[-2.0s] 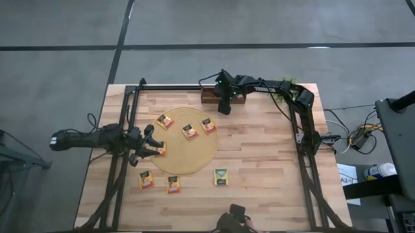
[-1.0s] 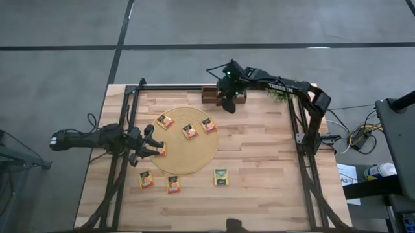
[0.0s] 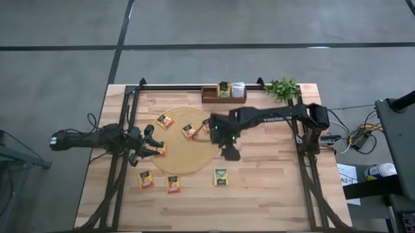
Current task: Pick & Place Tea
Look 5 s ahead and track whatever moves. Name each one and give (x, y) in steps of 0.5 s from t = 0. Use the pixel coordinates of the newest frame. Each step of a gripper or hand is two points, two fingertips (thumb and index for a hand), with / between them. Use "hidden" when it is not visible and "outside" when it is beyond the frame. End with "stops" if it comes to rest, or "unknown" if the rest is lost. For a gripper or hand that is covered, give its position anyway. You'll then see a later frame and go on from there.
robot's right gripper: (221, 155)/(219, 148) (217, 166)/(216, 158) (221, 183)/(220, 174) (223, 183)/(222, 174) (220, 187)/(220, 179) (217, 186)/(217, 180) (212, 178)/(212, 178) (202, 153)/(202, 153) (197, 121)/(197, 121) (213, 108)/(213, 108) (228, 89)/(228, 89)

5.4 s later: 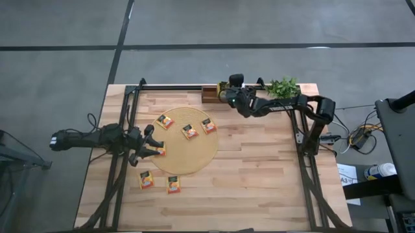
robot's right gripper: (232, 81)/(232, 81) (225, 82)/(225, 82) (223, 86)/(223, 86) (223, 86)/(223, 86) (222, 85)/(222, 85) (222, 84)/(222, 86) (222, 80)/(223, 86) (220, 84)/(222, 90) (225, 86)/(230, 89) (220, 95)/(224, 88) (224, 98)/(228, 91)

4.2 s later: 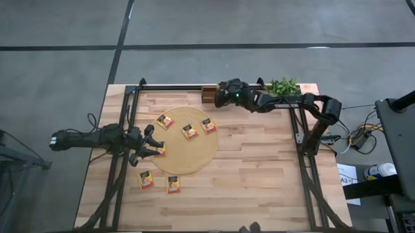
human hand: outside outside (252, 232)/(256, 224) (251, 232)/(255, 223) (250, 231)/(254, 222) (250, 231)/(252, 221) (250, 231)/(252, 221) (250, 231)/(251, 220) (248, 230)/(249, 218) (248, 229)/(249, 216) (250, 228)/(250, 211)
robot's right gripper: (218, 89)/(225, 87) (221, 98)/(224, 91) (225, 97)/(228, 90) (224, 95)/(226, 88) (228, 94)/(230, 87) (226, 95)/(228, 88) (228, 93)/(230, 86) (222, 98)/(223, 91) (222, 97)/(223, 89) (220, 94)/(221, 87) (222, 92)/(224, 85)

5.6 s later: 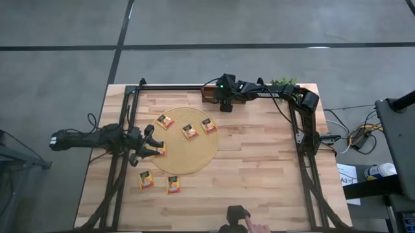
robot's left gripper: (162, 147)/(160, 153) (162, 147)/(160, 153) (162, 147)/(160, 153) (162, 147)/(160, 153) (162, 136)/(160, 142) (154, 131)/(150, 134) (154, 120)/(150, 121) (154, 118)/(150, 117) (151, 112)/(146, 111) (162, 118)/(160, 119) (161, 127)/(161, 130)
robot's right gripper: (220, 96)/(221, 89) (218, 90)/(221, 83) (213, 89)/(216, 82) (219, 106)/(219, 99) (245, 111)/(245, 111) (272, 108)/(272, 108) (268, 116)/(268, 116) (279, 119)/(279, 119) (265, 126)/(265, 126) (262, 130)/(262, 130) (262, 130)/(262, 130)

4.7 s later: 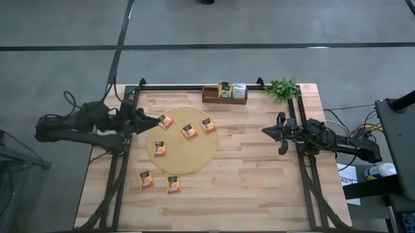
orange and yellow tea packet: (146, 179) (146, 179) (146, 179) (146, 179) (146, 179) (146, 180) (147, 181) (147, 181) (150, 181) (163, 174) (162, 168)
robot's left gripper: (163, 120)/(162, 123) (158, 137)/(158, 141) (148, 145)/(150, 149) (143, 160)/(146, 164) (147, 166)/(150, 170) (148, 171)/(151, 175) (150, 174)/(152, 178) (148, 174)/(151, 178) (149, 177)/(149, 177) (160, 169)/(160, 169) (166, 155)/(166, 155)

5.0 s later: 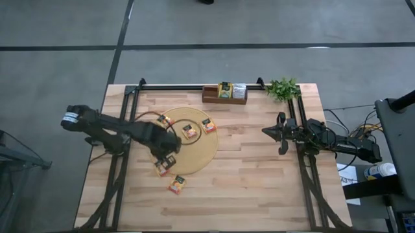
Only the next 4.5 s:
orange and yellow tea packet: (162, 168) (162, 168) (162, 168) (162, 168) (162, 168) (162, 168) (162, 169) (164, 170) (167, 162) (168, 156)
robot's left gripper: (166, 155)/(166, 155) (170, 154)/(170, 155) (163, 151)/(167, 158) (159, 157)/(163, 165) (161, 158)/(165, 166) (162, 160)/(166, 167) (163, 161)/(166, 167) (164, 163)/(164, 163) (170, 154)/(170, 154) (175, 137)/(175, 137)

